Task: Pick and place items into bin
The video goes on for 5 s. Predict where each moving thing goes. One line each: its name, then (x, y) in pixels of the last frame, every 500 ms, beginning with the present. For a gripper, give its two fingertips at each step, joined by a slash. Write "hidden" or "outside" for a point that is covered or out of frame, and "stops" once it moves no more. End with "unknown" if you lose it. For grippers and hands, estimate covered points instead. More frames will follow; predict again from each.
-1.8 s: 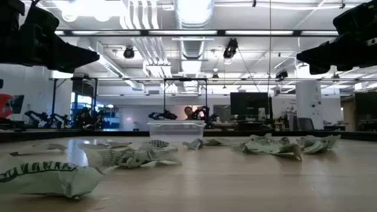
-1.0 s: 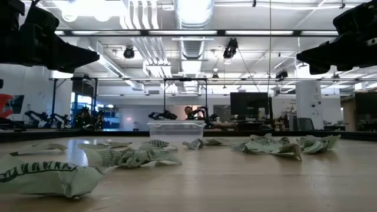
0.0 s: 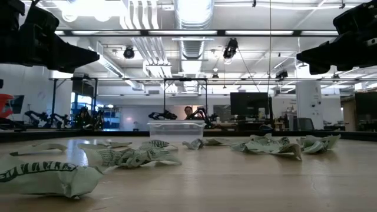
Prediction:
robot's left gripper: (98, 66)/(95, 64) (98, 65)/(96, 64) (98, 58)/(96, 53) (99, 59)/(97, 56) (106, 51)/(101, 49) (116, 59)/(112, 57) (110, 91)/(108, 91) (84, 111)/(83, 113) (59, 116)/(54, 117) (59, 130)/(50, 136) (49, 146)/(41, 155)
robot's right gripper: (300, 56)/(297, 58) (300, 54)/(297, 57) (300, 53)/(297, 57) (298, 47)/(295, 51) (296, 41)/(293, 44) (299, 43)/(296, 46) (296, 42)/(292, 44) (298, 51)/(291, 53) (299, 47)/(290, 51) (300, 45)/(290, 51) (301, 45)/(290, 51)

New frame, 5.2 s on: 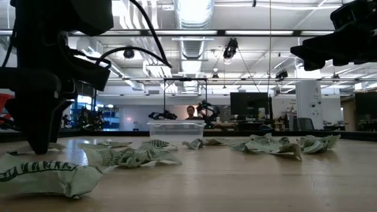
flat green paper scrap: (38, 149) (37, 149) (51, 132) (12, 75) hidden hidden hidden hidden hidden hidden hidden
robot's left gripper: (50, 147)/(42, 154) (45, 154)/(43, 155) (61, 133)/(60, 133) (34, 74)/(34, 74) outside outside (5, 49)/outside (66, 23)/(55, 20) (63, 38)/(52, 36) stops
robot's right gripper: (301, 46)/(291, 51) (301, 46)/(291, 51) (300, 50)/(290, 55) (298, 48)/(289, 53) (295, 45)/(286, 51) (294, 47)/(285, 53) (289, 68)/(280, 70) (272, 115)/(266, 114) (269, 137)/(263, 135) (274, 141)/(270, 140) (269, 139)/(269, 139)

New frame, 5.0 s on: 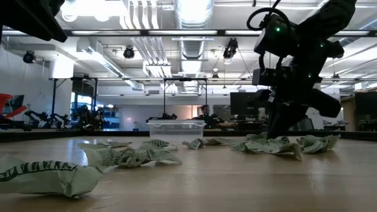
crumpled green paper scrap: (261, 137) (250, 111) (219, 113) (188, 116) (179, 123) (176, 132) stops
small green paper scrap: (253, 139) (252, 139) (252, 139) (252, 139) (252, 139) (252, 139) (252, 139) (252, 139) (252, 139) (248, 138) (220, 101)
robot's left gripper: (64, 37)/(52, 35) (65, 37)/(54, 36) (75, 32)/(67, 31) (79, 29)/(73, 28) (78, 35)/(71, 35) (90, 70)/(87, 71) (113, 84)/(109, 83) (111, 113)/(105, 115) (116, 97)/(111, 97) (113, 90)/(107, 88) (112, 91)/(106, 90)
robot's right gripper: (269, 139)/(269, 139) (256, 112)/(256, 112) (216, 94)/(216, 94) (192, 114)/(192, 114) (190, 114)/(190, 112) (201, 97)/(199, 97) (239, 91)/(233, 92) (261, 104)/(253, 105) (250, 136)/(243, 135) (250, 143)/(247, 142) (218, 104)/(218, 104)

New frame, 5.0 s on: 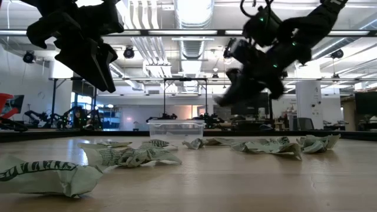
small green paper scrap: (220, 101) (190, 107) (183, 122) (178, 134) stops
pointed green paper scrap: (310, 142) (310, 142) (310, 142) (310, 142) (310, 142) (312, 142) (321, 143) (323, 142) (281, 116) (234, 84) (205, 92)
robot's left gripper: (112, 91)/(106, 90) (111, 92)/(104, 91) (108, 95)/(101, 94) (108, 95)/(102, 94) (109, 94)/(103, 94) (112, 92)/(106, 91) (112, 92)/(106, 91) (112, 93)/(105, 92) (113, 92)/(107, 92) (117, 90)/(112, 90) (134, 85)/(129, 87)
robot's right gripper: (218, 104)/(218, 104) (188, 108)/(188, 108) (183, 113)/(183, 111) (248, 116)/(242, 117) (304, 129)/(297, 129) (312, 142)/(305, 141) (313, 144)/(306, 143) (313, 144)/(312, 144) (273, 120)/(273, 120) (220, 71)/(220, 71) (191, 90)/(191, 90)

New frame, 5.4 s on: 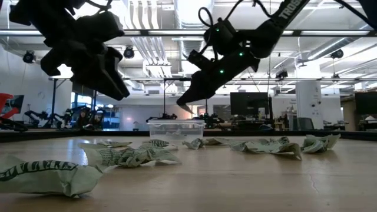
pointed green paper scrap: (186, 107) (185, 120) (184, 132) stops
green paper scrap with bold print: (158, 145) (158, 145) (158, 145) (158, 145) (158, 145) (155, 143) (138, 111) (117, 72) hidden hidden hidden
thin green paper scrap: (115, 144) (115, 144) (115, 144) (125, 145) stops
robot's left gripper: (126, 95)/(122, 98) (119, 102)/(113, 104) (112, 119)/(110, 118) (125, 141)/(120, 143) (151, 134)/(146, 137) (153, 148)/(148, 150) (156, 141)/(156, 141) (110, 78)/(110, 78) outside outside outside
robot's right gripper: (178, 103)/(178, 103) (181, 105)/(182, 103) (203, 88)/(201, 87) (237, 41)/(231, 43) (252, 36)/(247, 39) (252, 35)/(246, 37) (252, 36)/(247, 38) (253, 38)/(247, 41) (252, 41)/(247, 44) stops

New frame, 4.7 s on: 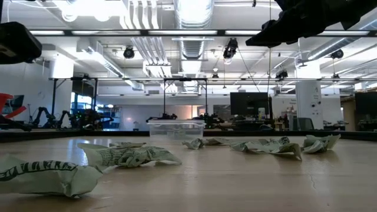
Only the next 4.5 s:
robot's left gripper: outside (42, 61)/(15, 53) (129, 57)/(117, 48) (150, 111)/(140, 110) (159, 131)/(151, 131) (156, 142)/(147, 141) (154, 155)/(145, 156) (150, 150)/(141, 152) (146, 154)/(137, 156) (147, 158)/(139, 162)

